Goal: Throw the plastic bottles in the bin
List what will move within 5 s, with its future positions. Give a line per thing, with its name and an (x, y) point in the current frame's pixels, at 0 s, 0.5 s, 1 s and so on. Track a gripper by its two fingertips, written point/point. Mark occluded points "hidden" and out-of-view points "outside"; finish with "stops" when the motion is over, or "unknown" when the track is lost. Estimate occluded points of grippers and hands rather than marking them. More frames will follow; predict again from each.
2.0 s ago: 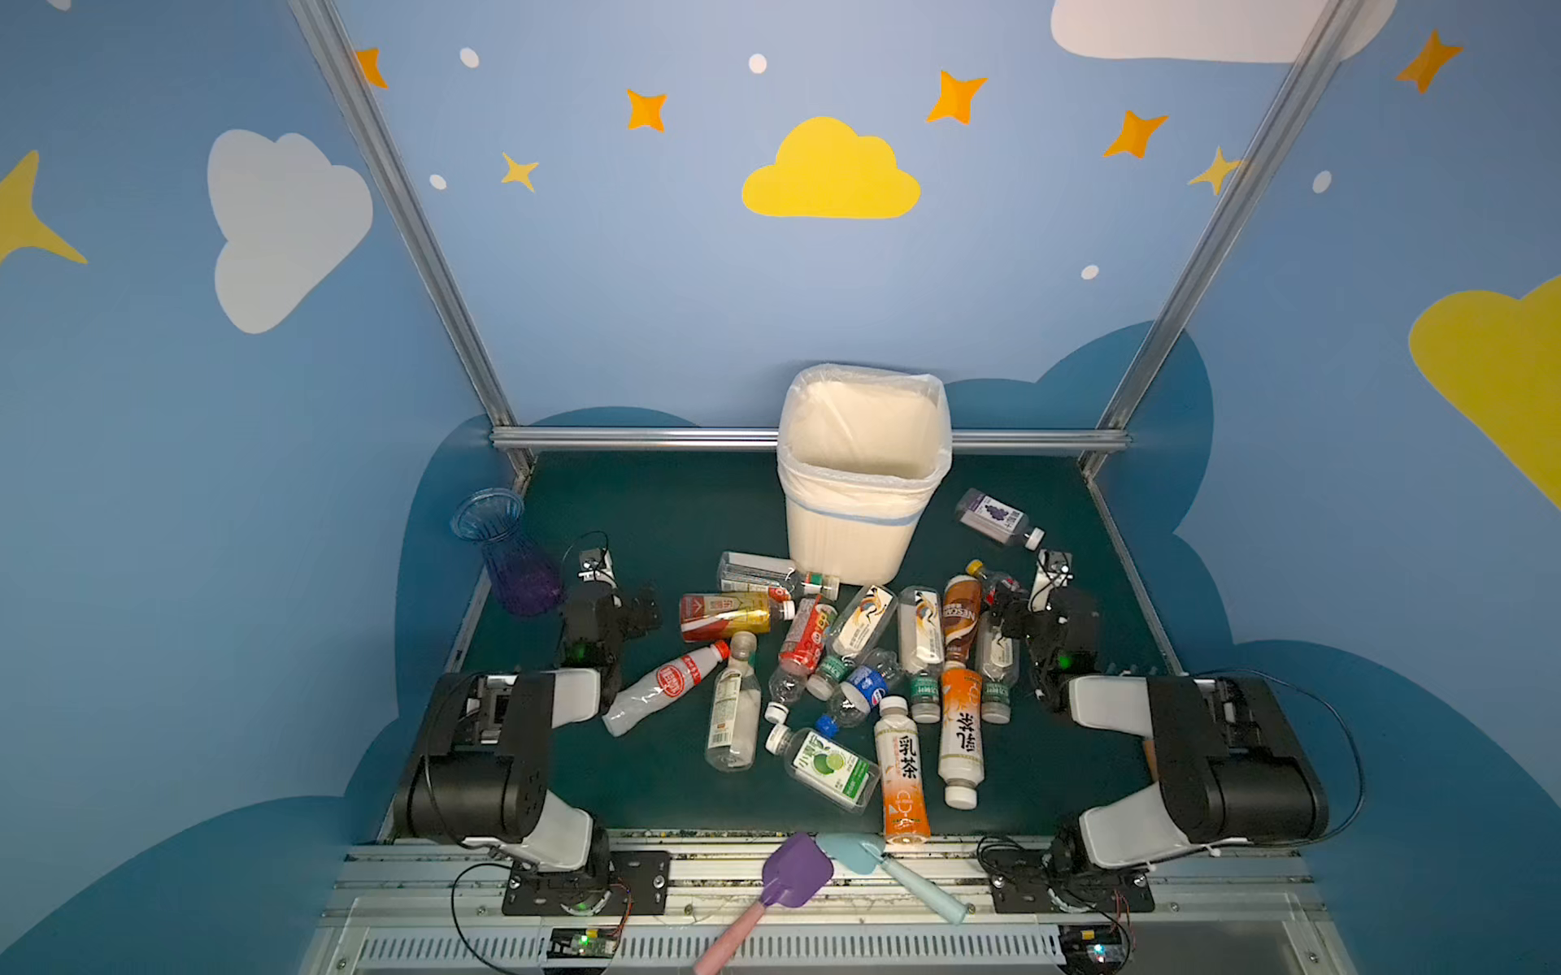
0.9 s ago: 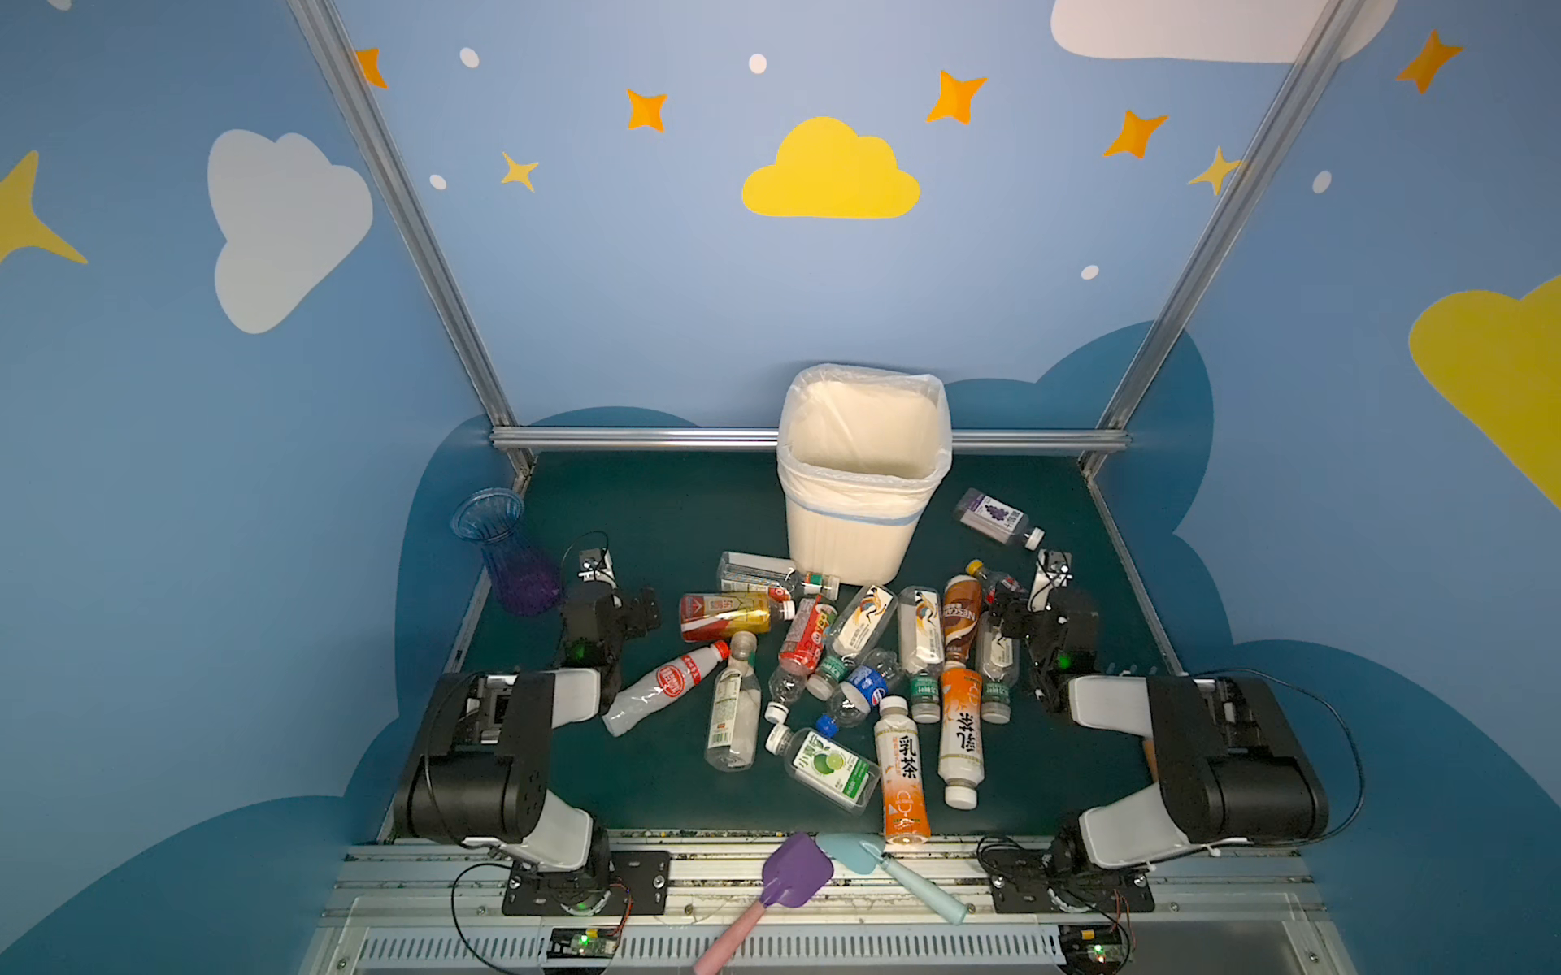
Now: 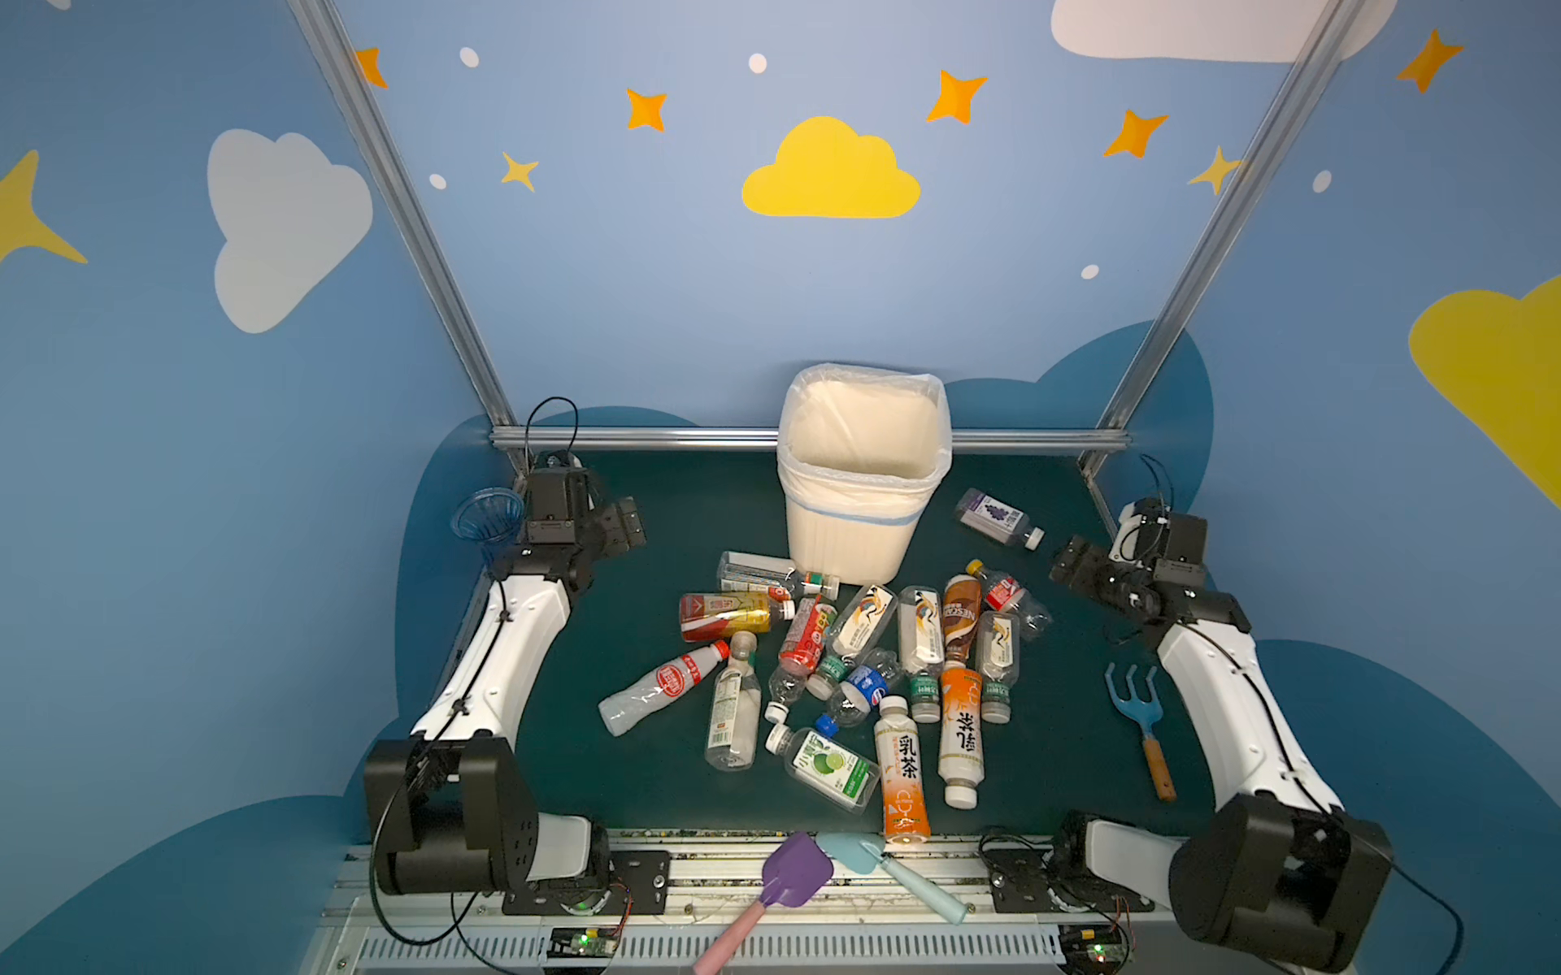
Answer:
small purple-label bottle: (998, 519) (998, 519) (998, 519) (998, 519) (997, 520) (989, 522) (982, 524) (975, 524) (992, 500) (1029, 414) hidden
left gripper: (644, 539)/(629, 497) (653, 550)/(641, 506) (654, 549)/(641, 505) (645, 546)/(628, 502) (628, 552)/(609, 505) (623, 559)/(603, 511) (627, 568)/(608, 519) (631, 569)/(611, 520) (641, 574)/(622, 526) (661, 581)/(648, 537) (675, 596)/(667, 553)
right gripper: (1049, 578)/(1071, 539) (1033, 575)/(1048, 536) (1012, 531)/(1024, 496) (1001, 506)/(1015, 476) (987, 502)/(1001, 479) (976, 517)/(993, 492) (965, 537)/(976, 507) (962, 539)/(969, 507) (979, 519)/(990, 486) (1001, 444)/(1028, 407) (984, 472)/(1019, 446)

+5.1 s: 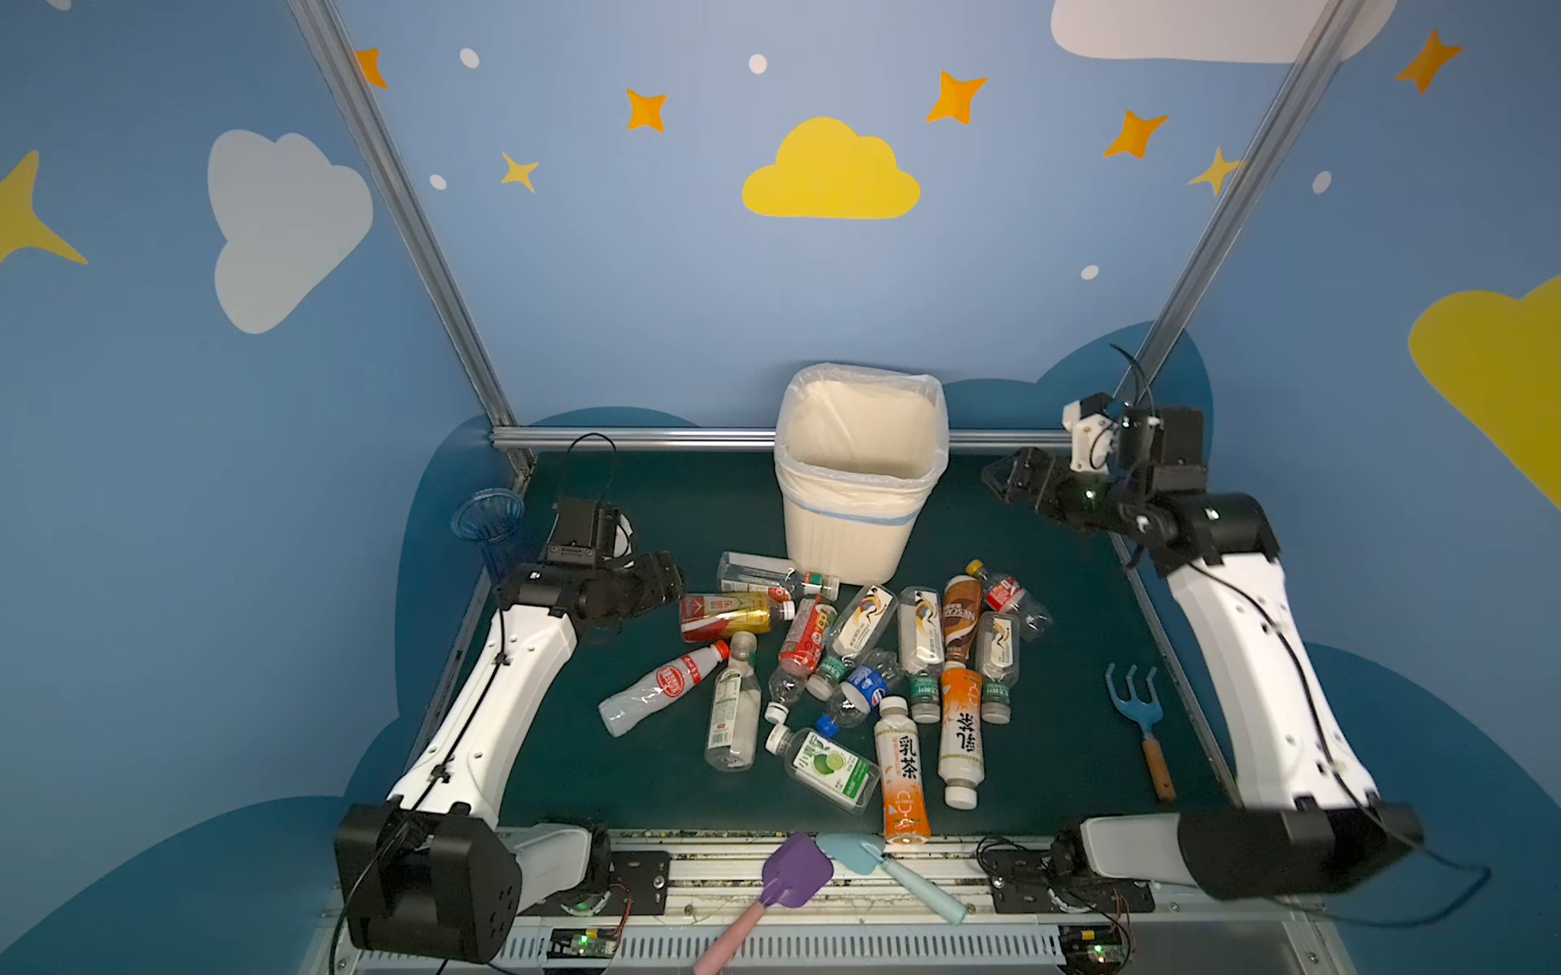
clear square bottle with pale label: (734, 704) (734, 704) (734, 704) (734, 704) (735, 704) (737, 704) (753, 624) (819, 484) (881, 456) hidden hidden
left gripper: (678, 600)/(671, 556) (717, 619)/(715, 575) (732, 688)/(728, 648) (744, 701)/(739, 662) (756, 704)/(748, 666) (755, 702)/(748, 666) (763, 633)/(763, 598) (820, 494)/(822, 453) (830, 527)/(825, 476) (764, 666)/(761, 615) (759, 662)/(753, 612)
right gripper: (980, 478)/(1017, 453) (1017, 609)/(1044, 573) (985, 652)/(1018, 620) (969, 668)/(1005, 638) (957, 673)/(994, 643) (949, 671)/(986, 642) (943, 665)/(980, 636) (941, 659)/(978, 629) (955, 661)/(988, 631) (974, 667)/(1001, 636) (984, 664)/(1003, 629)

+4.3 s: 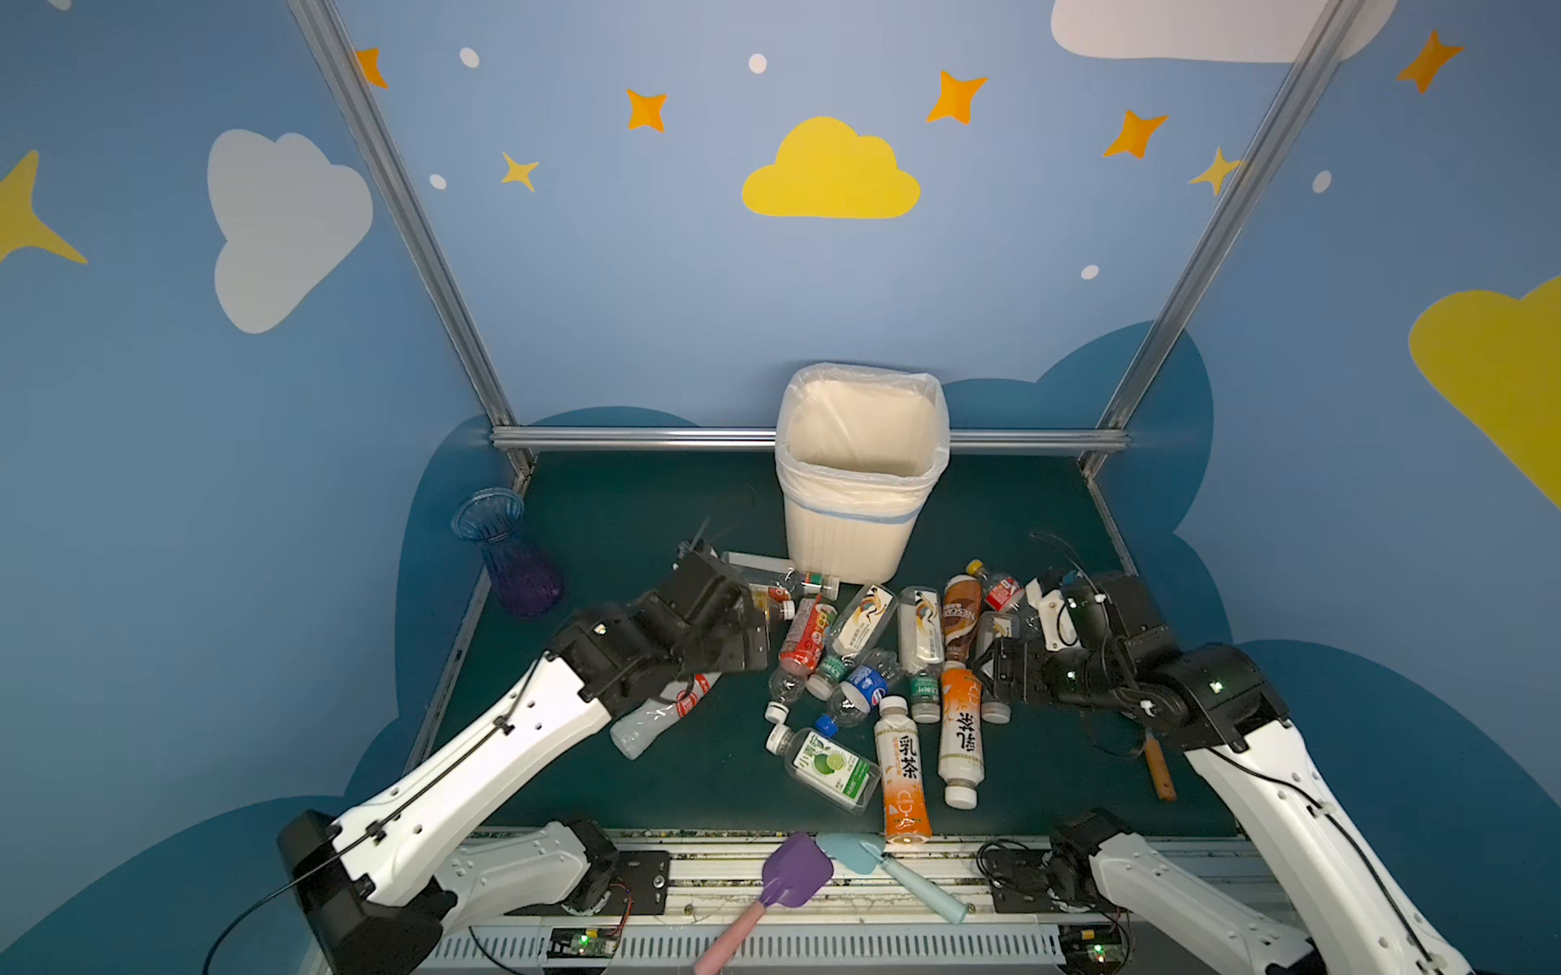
clear bottle with green band: (995, 665) (995, 665) (995, 665) (996, 665) (998, 664) (1000, 663) (1016, 618) (907, 423) hidden hidden hidden
left gripper: (766, 668)/(763, 617) (761, 664)/(756, 614) (756, 660)/(749, 611) (750, 657)/(743, 608) (744, 655)/(737, 605) (738, 654)/(731, 603) (735, 655)/(725, 604) (745, 647)/(737, 596) (766, 665)/(763, 614) (831, 663)/(833, 618) (943, 636)/(954, 596)
right gripper: (971, 668)/(1000, 639) (980, 665)/(1002, 632) (989, 662)/(1004, 624) (991, 656)/(1004, 621) (988, 649)/(1002, 619) (986, 642)/(1000, 617) (999, 602)/(1018, 572) (948, 384)/(991, 356) (1039, 505)/(1081, 475) (1029, 600)/(1058, 565) (1040, 625)/(1075, 592)

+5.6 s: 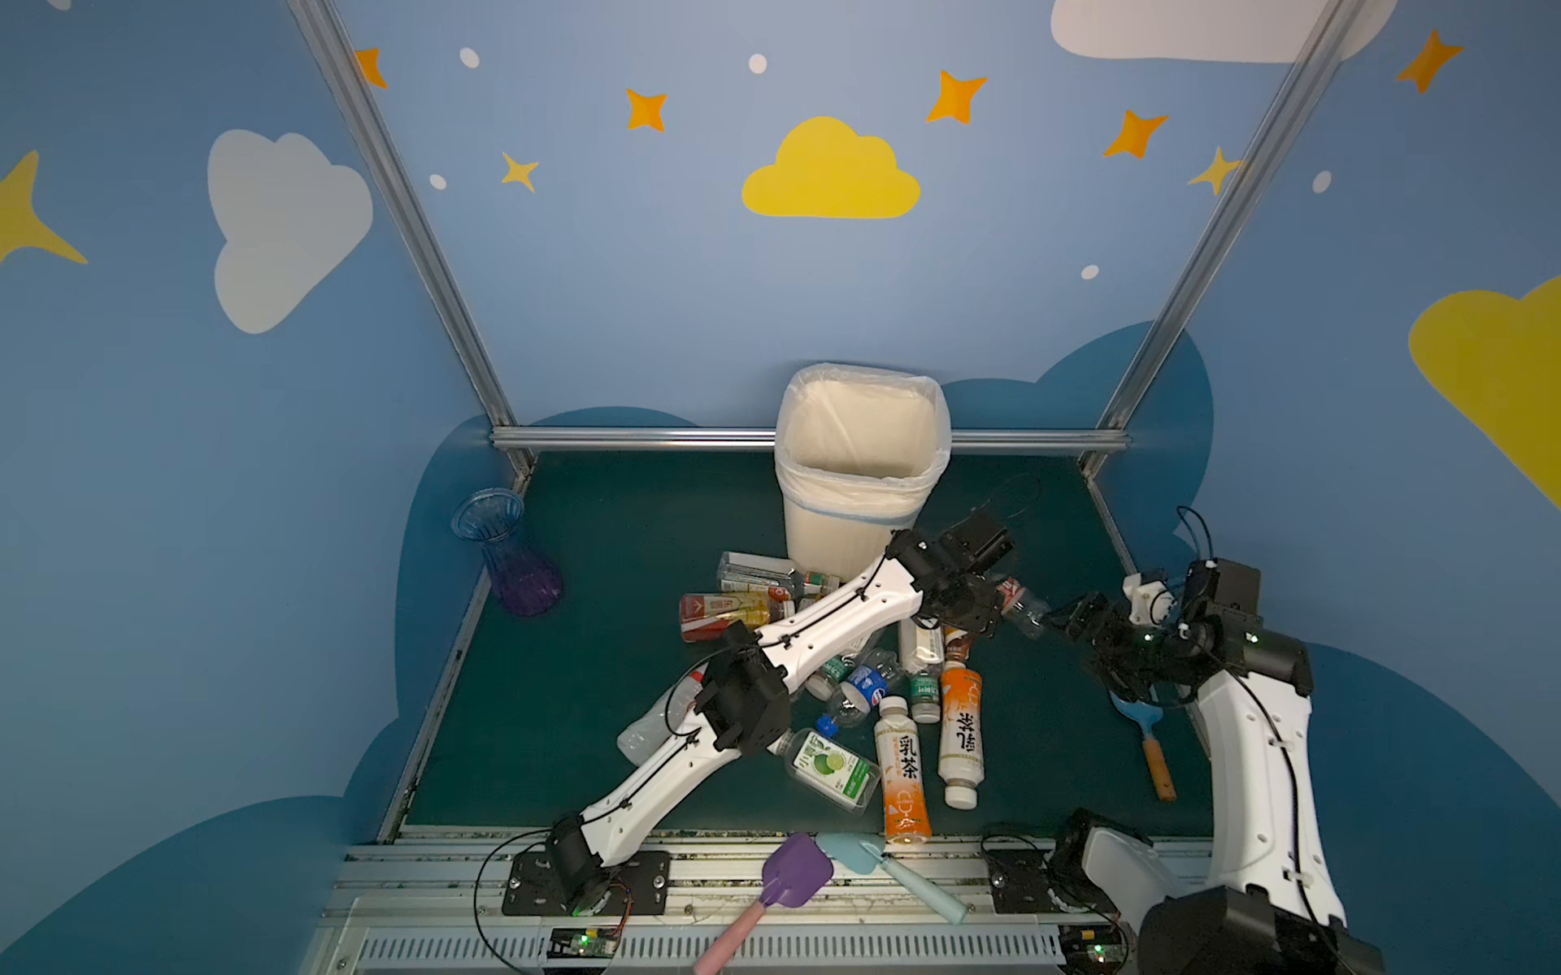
brown coffee bottle: (961, 619) (963, 619) (964, 616) (960, 612) (982, 603) (963, 444) hidden hidden hidden hidden hidden
left gripper: (983, 636)/(998, 600) (981, 640)/(998, 607) (977, 635)/(992, 606) (965, 619)/(983, 591) (986, 619)/(1006, 585) (961, 490)/(983, 444) (910, 461)/(924, 402) (727, 563)/(717, 509) (707, 603)/(694, 553) (685, 620)/(670, 570) (671, 622)/(653, 571)
right gripper: (1046, 624)/(1090, 597) (1046, 629)/(1090, 602) (1047, 631)/(1091, 604) (1049, 628)/(1093, 602) (1051, 624)/(1097, 600) (1056, 612)/(1107, 592) (1056, 612)/(1107, 592) (1024, 590)/(1061, 558) (1018, 585)/(1038, 552) (1008, 584)/(1017, 550) (999, 587)/(1004, 555)

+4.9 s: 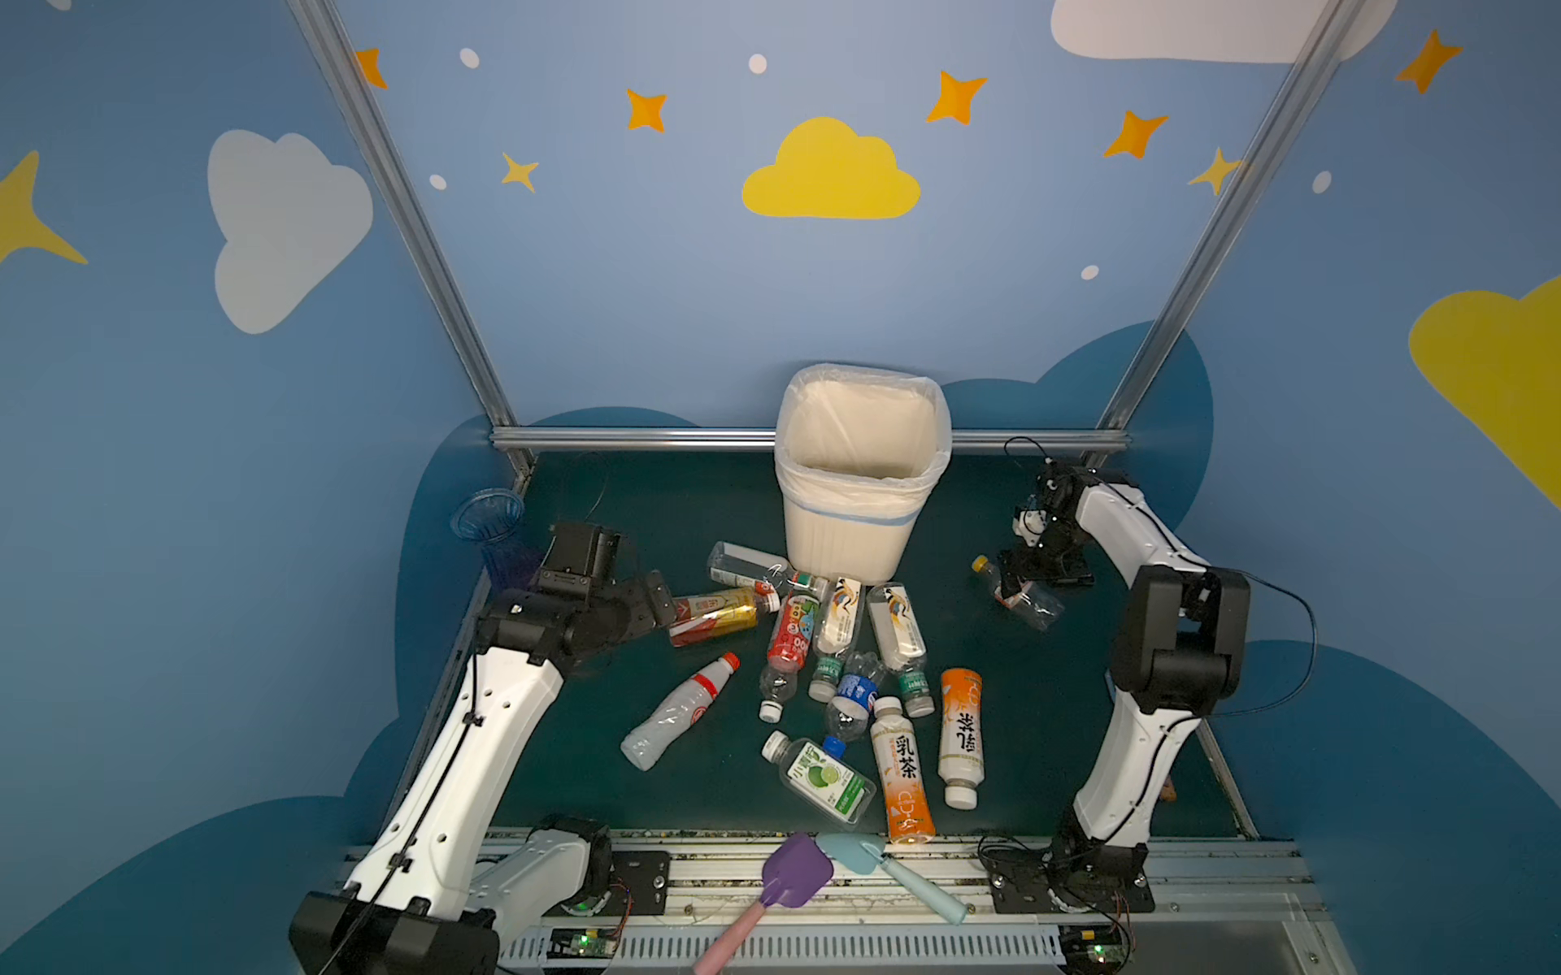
red-label bottle with yellow cap: (1017, 592) (1017, 592) (1015, 595) (1017, 581) (1008, 485) (890, 451) hidden hidden hidden hidden hidden
left gripper: (673, 622)/(656, 570) (661, 622)/(641, 573) (659, 626)/(641, 578) (658, 637)/(639, 586) (657, 641)/(638, 592) (678, 647)/(663, 598) (713, 663)/(704, 620) (755, 659)/(753, 620) (822, 678)/(828, 639) (860, 697)/(871, 660) (868, 703)/(881, 667)
right gripper: (1000, 587)/(1005, 556) (995, 587)/(998, 553) (995, 587)/(1000, 553) (1004, 577)/(1015, 546) (1019, 471)/(1044, 442) (984, 429)/(1032, 402) (988, 563)/(1026, 535) (984, 655)/(1013, 626) (969, 669)/(996, 636) (966, 681)/(995, 646) (968, 685)/(997, 651)

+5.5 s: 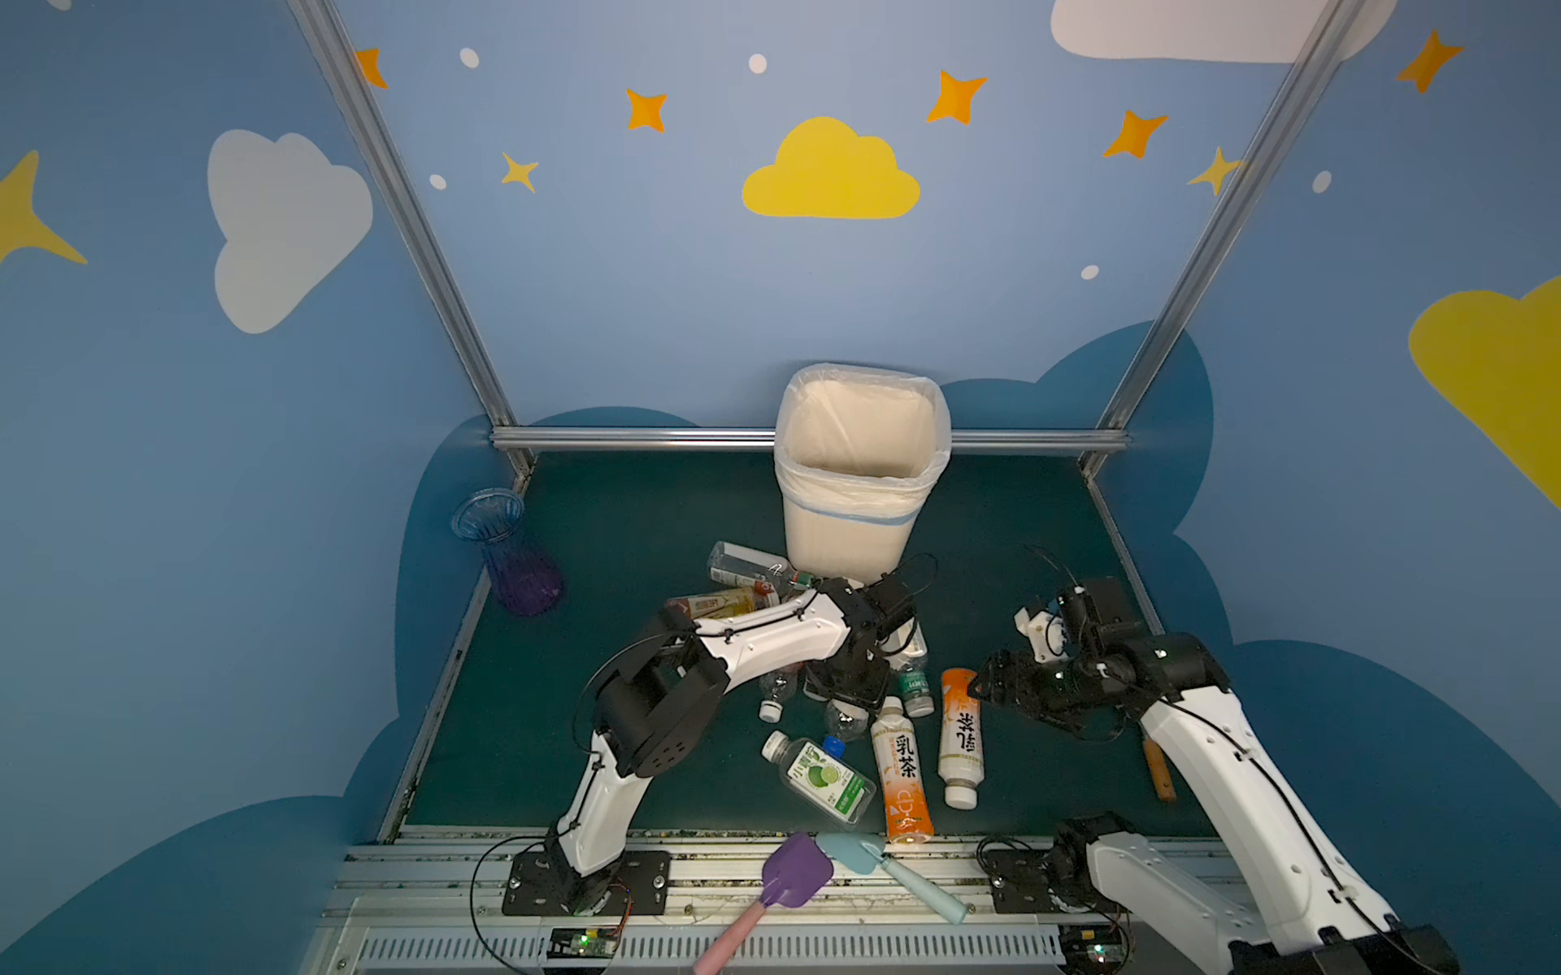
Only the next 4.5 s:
blue-label bottle with blue cap: (851, 702) (847, 692) (840, 584) (832, 439) hidden hidden hidden hidden hidden hidden
left gripper: (871, 707)/(885, 673) (863, 695)/(880, 661) (867, 583)/(881, 540) (876, 434)/(885, 378) (776, 570)/(776, 507) (755, 650)/(749, 596) (735, 673)/(718, 627) (708, 677)/(691, 631) (691, 685)/(674, 637) (684, 689)/(667, 641)
right gripper: (971, 687)/(1000, 653) (971, 687)/(1000, 653) (972, 676)/(1000, 641) (973, 661)/(1000, 624) (946, 673)/(973, 636) (885, 740)/(896, 695) (847, 798)/(839, 754) (818, 803)/(798, 764) (808, 800)/(788, 767) (807, 796)/(790, 764)

